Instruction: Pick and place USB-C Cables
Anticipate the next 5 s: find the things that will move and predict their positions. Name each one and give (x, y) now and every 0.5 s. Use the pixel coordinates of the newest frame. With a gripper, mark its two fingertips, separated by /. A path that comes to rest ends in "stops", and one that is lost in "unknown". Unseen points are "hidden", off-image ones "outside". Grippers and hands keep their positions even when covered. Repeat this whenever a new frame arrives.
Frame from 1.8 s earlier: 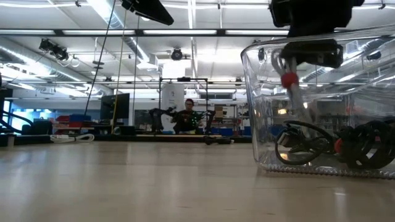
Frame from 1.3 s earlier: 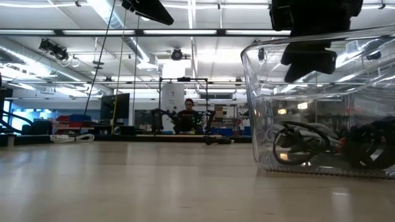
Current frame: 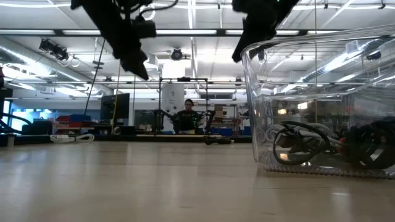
robot's left gripper: (145, 74)/(147, 78) (140, 92)/(142, 96) (143, 92)/(142, 94) (133, 73)/(131, 73) (130, 49)/(129, 47) stops
robot's right gripper: (234, 59)/(235, 61) (226, 105)/(225, 101) (207, 106)/(204, 103) (212, 121)/(209, 119) (213, 131)/(210, 127) (212, 132)/(211, 129) (214, 138)/(213, 134) (211, 139)/(210, 134) (210, 139)/(208, 135) (210, 143)/(209, 139) (211, 140)/(211, 140)

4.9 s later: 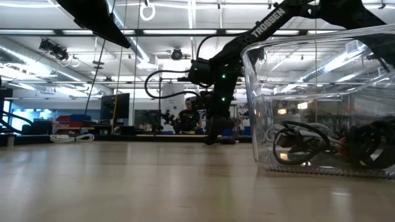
black bundled cable: (220, 140) (226, 131) (222, 75) (210, 20) (217, 3) (264, 9) (314, 44) (328, 76) (324, 95) (320, 113) (318, 121)
robot's left gripper: (130, 46)/(129, 44) (129, 48)/(128, 46) (129, 48)/(128, 46) (154, 3)/outside outside outside outside outside (165, 1)/outside (122, 53)/(126, 56) (99, 73)/(105, 76)
robot's right gripper: (210, 141)/(210, 139) (222, 132)/(222, 132) (211, 72)/(210, 72) outside outside outside (287, 26)/(287, 27) (312, 75)/(304, 77) (286, 79)/(274, 79) (233, 64)/(231, 64) (220, 54)/(220, 56)

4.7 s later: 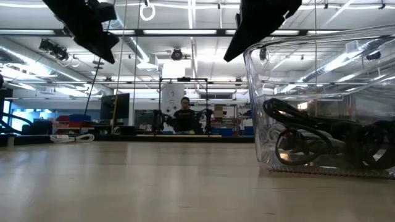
white cable with black tie: (72, 138) (72, 138) (72, 138) (72, 138) (72, 138) (72, 138) (72, 138) (72, 138) (72, 138) (80, 133) (101, 121)
robot's left gripper: (108, 57)/(113, 61) (93, 85)/(98, 88) (101, 108)/(105, 109) (81, 117)/(88, 118) (77, 116)/(89, 120) (84, 114)/(94, 116) (83, 120)/(92, 123) (77, 132)/(86, 136) (78, 135)/(86, 139) (81, 136)/(83, 137) (90, 136)/(90, 136)
robot's right gripper: (228, 61)/(227, 61) (220, 54)/(219, 55) (178, 17)/(179, 16) outside outside stops

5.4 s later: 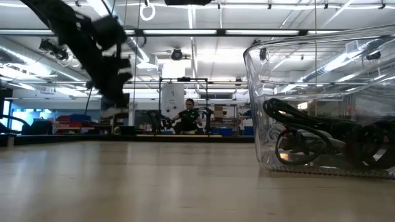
white cable with black tie: (118, 110) (141, 37) (140, 19) (144, 21) (148, 24) (153, 27) (171, 46) (234, 26) (317, 57) (330, 110) (323, 123)
robot's left gripper: (124, 107)/(124, 107) (144, 27)/(144, 26) (144, 9)/(144, 8) (152, 17)/(152, 16) (153, 12)/(153, 11) (154, 16)/(153, 12) (152, 28)/(154, 22) (151, 30)/(153, 24) (154, 7)/(157, 4) outside outside
robot's right gripper: (167, 3)/(171, 0) (164, 1)/(171, 3) (158, 2)/(165, 11) outside/(164, 8) (157, 4)/(165, 14) (162, 17)/(163, 18) (173, 41)/(173, 42) outside (312, 37)/(312, 39) (304, 53)/(307, 58) (298, 52)/(306, 65)

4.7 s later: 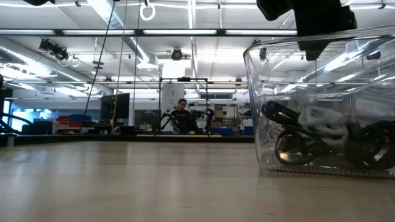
robot's left gripper: outside outside outside (150, 14)/outside (152, 10)/(151, 3) (130, 2)/(130, 2) outside (106, 6)/(106, 6) (108, 19)/(108, 19) (103, 33)/(103, 32) (98, 34)/(98, 34)
robot's right gripper: (305, 52)/(310, 61) (291, 56)/(296, 67) (238, 32)/(240, 44) (222, 33)/(221, 40) (212, 37)/(212, 37) (238, 7)/(238, 8) (272, 8)/(272, 8) (286, 32)/(286, 32) (295, 51)/(295, 51) (307, 63)/(307, 63) (311, 60)/(310, 60)

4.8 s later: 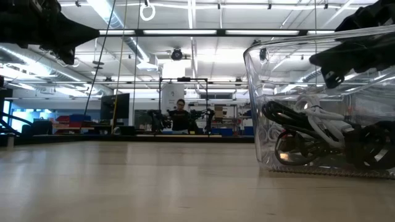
white cable with red strap: (310, 139) (310, 139) (310, 139) (310, 139) (309, 139) (306, 135) (281, 129) (258, 129) (233, 131) (221, 131) (216, 131)
black bundled cable: (317, 123) (317, 123) (317, 123) (317, 123) (321, 122) (344, 117) (307, 117) (284, 121) (256, 123) (241, 125) (235, 125)
white cable with black tie: (323, 122) (323, 122) (323, 122) (323, 122) (329, 121) (359, 113) (313, 111) (272, 113) (241, 117) (226, 119) (221, 119)
black cable with red strap: (336, 147) (336, 147) (336, 147) (336, 147) (340, 147) (358, 148) (331, 140) (293, 139) (250, 139) (229, 139) (222, 139)
clear plastic bin: (328, 104) (328, 104) (328, 104) (328, 104) (329, 104) (337, 105) (308, 99) (275, 110) (238, 117) (222, 119) (217, 120)
robot's right gripper: (310, 61)/(310, 62) (308, 44)/(308, 44) (311, 61)/(311, 61) (296, 70)/(293, 75) (314, 105)/(305, 108) (304, 114)/(301, 114) (251, 105)/(248, 105) (213, 112)/(207, 111) (174, 117)/(168, 115) (161, 117)/(154, 114) (154, 115)/(146, 111)

